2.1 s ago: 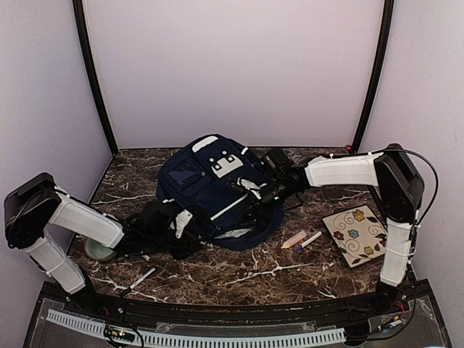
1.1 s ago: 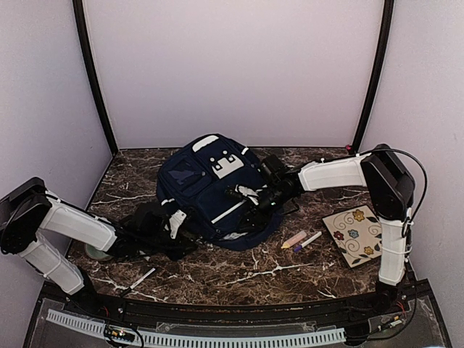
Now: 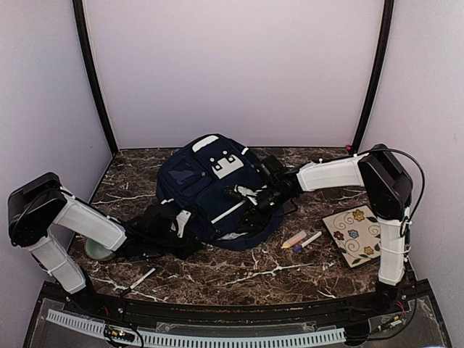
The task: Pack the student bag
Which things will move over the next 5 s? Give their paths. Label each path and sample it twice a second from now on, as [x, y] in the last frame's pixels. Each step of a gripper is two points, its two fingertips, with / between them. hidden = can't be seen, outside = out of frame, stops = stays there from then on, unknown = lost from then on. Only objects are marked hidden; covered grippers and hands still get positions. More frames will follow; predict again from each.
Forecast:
left gripper: [204, 246]/[203, 243] [226, 251]/[224, 246] [250, 250]/[249, 245] [249, 246]/[248, 242] [230, 242]/[229, 238] [233, 238]/[232, 235] [250, 238]/[249, 234] [262, 235]/[261, 231] [260, 230]/[259, 226] stops
right gripper: [236, 228]/[243, 232] [241, 222]/[245, 225] [254, 210]/[257, 213] [271, 219]/[276, 223] [262, 242]/[270, 245] [255, 241]/[261, 244] [263, 229]/[268, 234] [271, 220]/[276, 225] [268, 225]/[274, 229] [266, 227]/[272, 232] [262, 230]/[267, 234]

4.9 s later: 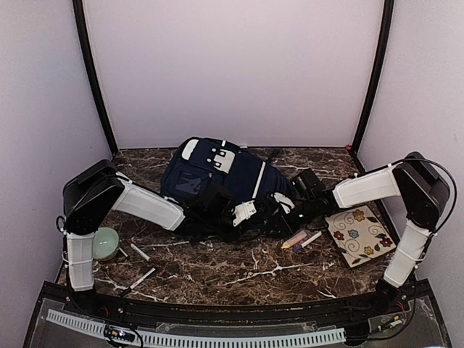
navy backpack: [222, 188] [222, 187] [222, 187] [223, 187] [223, 186] [223, 186] [222, 187] [220, 189] [218, 190] [214, 193] [209, 197]
left gripper: [261, 228]/[260, 225] [259, 225]/[257, 222] [258, 225]/[257, 222] [257, 227]/[256, 223] [256, 224]/[254, 220] [256, 224]/[254, 220] [251, 225]/[250, 222] [243, 227]/[241, 224] [234, 230]/[233, 226] [219, 236]/[218, 232] [231, 242]/[230, 237]
right gripper: [262, 230]/[268, 234] [262, 228]/[267, 233] [265, 223]/[270, 228] [280, 214]/[284, 219] [266, 217]/[272, 222] [264, 220]/[269, 224] [267, 218]/[271, 222] [273, 216]/[276, 220] [278, 214]/[282, 217] [270, 217]/[273, 221] [256, 223]/[260, 227]

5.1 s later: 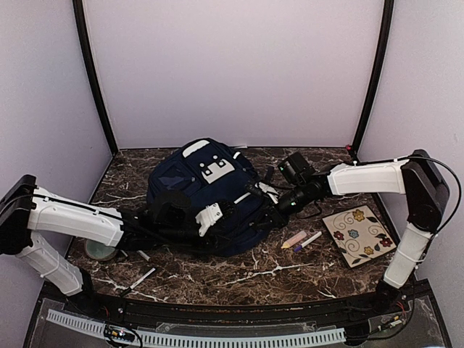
left gripper: [232, 242]/[231, 237] [251, 239]/[249, 234] [251, 239]/[249, 235] [240, 241]/[239, 238] [221, 240]/[219, 236] [240, 233]/[238, 228] [258, 236]/[257, 230] [259, 234]/[258, 230] [254, 233]/[253, 230] stops
right gripper: [254, 224]/[259, 228] [255, 224]/[260, 228] [264, 220]/[267, 224] [275, 203]/[278, 206] [271, 213]/[275, 216] [269, 217]/[273, 220] [268, 218]/[272, 222] [268, 216]/[271, 220] [267, 202]/[270, 205] [266, 198]/[268, 201] [269, 192]/[272, 196]

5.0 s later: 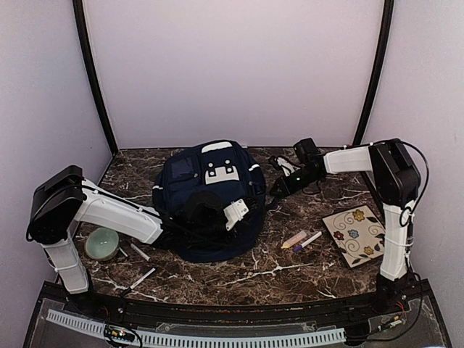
pink pencil-shaped highlighter: [294, 240] [294, 240] [294, 240] [294, 240] [294, 240] [294, 240] [290, 239] [293, 226] [297, 210] [295, 211] [291, 207]
left gripper: [254, 233]/[252, 230] [245, 222]/[244, 216] [219, 191]/[219, 183] [205, 181]/[205, 173] [218, 196]/[217, 190] [219, 201]/[218, 196] [220, 203]/[218, 198] [224, 213]/[223, 208] [230, 226]/[229, 221] [228, 231]/[227, 227] [224, 223]/[224, 220]
right gripper: [269, 192]/[273, 196] [280, 167]/[291, 175] [293, 166]/[308, 175] [303, 179]/[318, 187] [298, 229]/[310, 228] [295, 239]/[304, 237] [291, 237]/[296, 242] [294, 224]/[297, 230] [298, 208]/[299, 215] [296, 209]/[298, 216] [293, 205]/[294, 212]

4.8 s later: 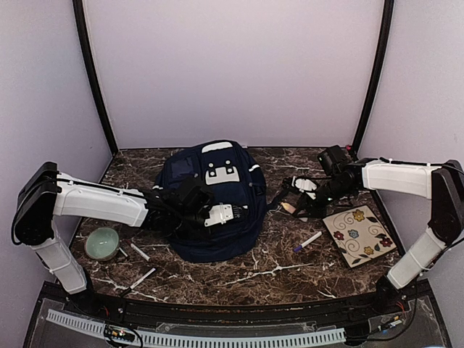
pink pencil-shaped highlighter: [294, 212] [284, 197] [240, 203] hidden hidden hidden [204, 189] stops
left gripper: [224, 233]/[223, 230] [225, 201]/[224, 198] [217, 182]/[216, 179] [208, 176]/[207, 173] [200, 171]/[199, 168] stops
right gripper: [296, 210]/[297, 216] [286, 195]/[286, 202] [243, 201]/[244, 208] [219, 203]/[220, 209] [196, 201]/[198, 207] [212, 204]/[216, 211] [238, 211]/[245, 219] [296, 234]/[307, 238] [305, 240]/[314, 246] [304, 239]/[312, 245] [304, 239]/[310, 244]

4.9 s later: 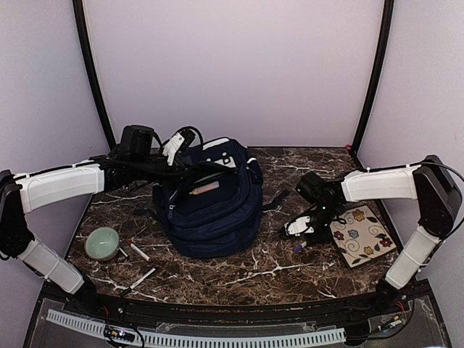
white marker with purple cap: [307, 241] [300, 238] [255, 203] [221, 204] [209, 205] [206, 197] hidden hidden [210, 195] [215, 195] [216, 196]
left gripper: [196, 170]/[196, 167] [196, 170]/[196, 167] [196, 170]/[196, 167] [197, 171]/[196, 168] [197, 171]/[196, 168] [198, 172]/[198, 169] [199, 172]/[198, 169] [204, 176]/[204, 173] [210, 181]/[210, 178] [215, 181]/[214, 178] [214, 179]/[213, 173]
right gripper: [304, 239]/[310, 244] [299, 236]/[302, 241] [254, 201]/[255, 207] [221, 202]/[223, 208] [209, 202]/[211, 209] [222, 198]/[228, 205] [205, 215]/[217, 220] [211, 226]/[224, 229] [231, 212]/[246, 215] [231, 189]/[239, 192] [231, 180]/[236, 183]

